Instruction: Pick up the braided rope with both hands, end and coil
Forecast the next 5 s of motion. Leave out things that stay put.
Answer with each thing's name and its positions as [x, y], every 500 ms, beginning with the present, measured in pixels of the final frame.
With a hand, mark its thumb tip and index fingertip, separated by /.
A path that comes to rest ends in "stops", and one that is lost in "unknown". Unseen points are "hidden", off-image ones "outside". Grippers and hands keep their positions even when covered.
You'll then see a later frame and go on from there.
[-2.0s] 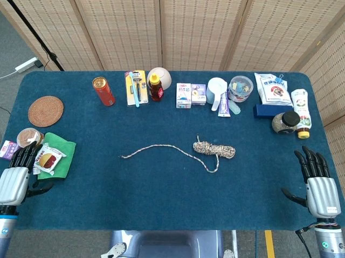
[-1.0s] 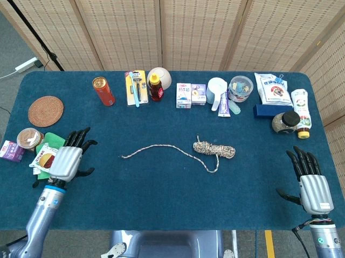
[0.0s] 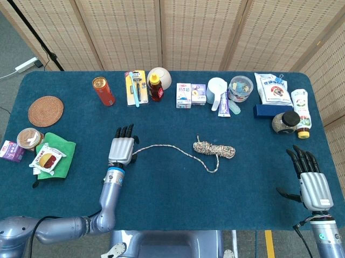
left robot hand: [136, 154]/[138, 143] [140, 154]/[142, 144] [140, 152]/[141, 146] [140, 152]/[141, 148] [139, 152]/[140, 149] [139, 152]/[140, 149] [138, 152]/[139, 149] [137, 152]/[139, 149] [137, 150]/[139, 147] [136, 145]/[137, 142] [130, 137]/[132, 134]
right robot hand: [277, 189]/[286, 149] [276, 188]/[285, 149] [276, 187]/[286, 149] [277, 187]/[287, 148] [277, 187]/[286, 148] [277, 187]/[286, 148] [276, 188]/[286, 148] [276, 188]/[286, 148] [276, 188]/[285, 149] [270, 184]/[277, 145] [249, 174]/[247, 136]

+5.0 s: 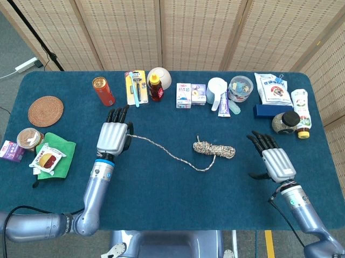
braided rope coil: [199, 149] [197, 148] [196, 147] [196, 147] [196, 147] [195, 149] [191, 150] [185, 155] [178, 166] [174, 178] [172, 179]
left robot hand: [130, 137]/[132, 134] [118, 128]/[120, 124] [115, 127]/[116, 124] [115, 127]/[117, 124] [113, 126]/[114, 123] [113, 126]/[114, 122] [115, 124]/[117, 120] [124, 118]/[126, 115] [137, 106]/[140, 103] [157, 98]/[158, 94] [153, 98]/[155, 94]
right robot hand: [249, 174]/[247, 136] [231, 169]/[223, 133] [224, 167]/[216, 133] [221, 164]/[214, 138] [218, 161]/[216, 144] [217, 158]/[217, 146] [214, 159]/[212, 148] [205, 166]/[202, 154] [191, 179]/[188, 168] [184, 192]/[180, 181] [182, 193]/[177, 182]

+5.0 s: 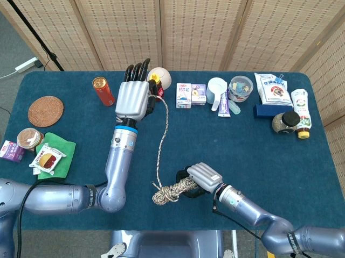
braided rope coil: [172, 179] [172, 164] [180, 145] [185, 133] [190, 128] [187, 131] [183, 140] [175, 155] [166, 165] [170, 154] [172, 149]
left robot hand: [153, 98]/[155, 94] [143, 105]/[145, 101] [134, 112]/[136, 109] [139, 121]/[141, 118] [147, 132]/[149, 130] [161, 133]/[164, 130] [177, 129]/[179, 125] [169, 117]/[171, 114] [158, 117]/[160, 113] [147, 121]/[150, 117] [144, 119]/[147, 116]
right robot hand: [182, 193]/[177, 182] [183, 178]/[180, 166] [190, 158]/[189, 146] [192, 144]/[195, 133] [197, 136]/[202, 125] [195, 140]/[198, 128] [189, 149]/[191, 137] [180, 164]/[181, 153] [172, 177]/[171, 165] [177, 164]/[177, 151] [179, 160]/[180, 147]

